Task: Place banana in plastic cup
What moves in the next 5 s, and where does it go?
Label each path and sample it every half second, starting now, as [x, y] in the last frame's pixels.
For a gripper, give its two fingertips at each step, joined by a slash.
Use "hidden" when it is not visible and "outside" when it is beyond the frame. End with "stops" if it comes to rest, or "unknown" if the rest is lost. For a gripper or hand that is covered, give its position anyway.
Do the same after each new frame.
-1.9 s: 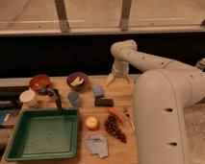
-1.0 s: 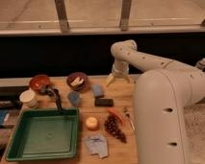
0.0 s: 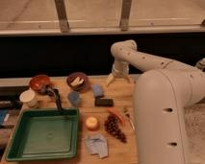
robot's right gripper: [108, 87]/[126, 83] [111, 87]/[124, 84] [101, 83]/[118, 78] [92, 81]/[107, 75] [90, 83]/[105, 75] [93, 82]/[102, 77] [89, 83]/[98, 78] [78, 83]/[87, 77] [76, 82]/[84, 76] [73, 85]/[82, 80] [72, 86]/[80, 80]

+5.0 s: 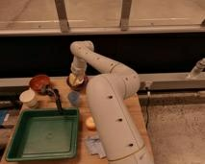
peeled banana: [77, 82] [77, 82] [77, 82] [77, 81] [77, 81] [76, 81] [78, 79] [86, 72] [100, 69] [97, 77] [94, 83]
robot's right gripper: [72, 86]/[80, 80] [69, 86]/[77, 81] [65, 89]/[73, 83] [66, 89]/[74, 84] [70, 86]/[74, 84] [71, 85]/[74, 83] [74, 82]/[77, 81] [84, 74]/[87, 72] [97, 71]/[100, 69] [96, 78]/[99, 77] [91, 85]/[94, 83]

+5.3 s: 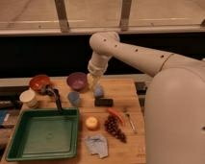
peeled banana: [93, 85] [90, 84] [85, 84] [77, 86] [74, 91] [73, 94] [72, 95] [73, 95] [75, 91] [76, 90] [77, 90]
robot's right gripper: [90, 86]/[93, 84] [89, 85]/[93, 83] [82, 84]/[85, 82] [75, 87]/[78, 85] [72, 93]/[74, 90] [71, 95]/[74, 92] [70, 97]/[73, 95] [70, 96]/[72, 94] [74, 90]/[76, 88] [77, 88]/[79, 86] [75, 90]/[80, 85]

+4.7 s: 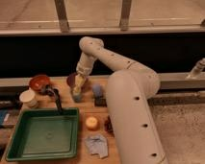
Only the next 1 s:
robot's right gripper: [77, 88]/[79, 86] [75, 90]/[81, 84] [73, 91]/[83, 82]

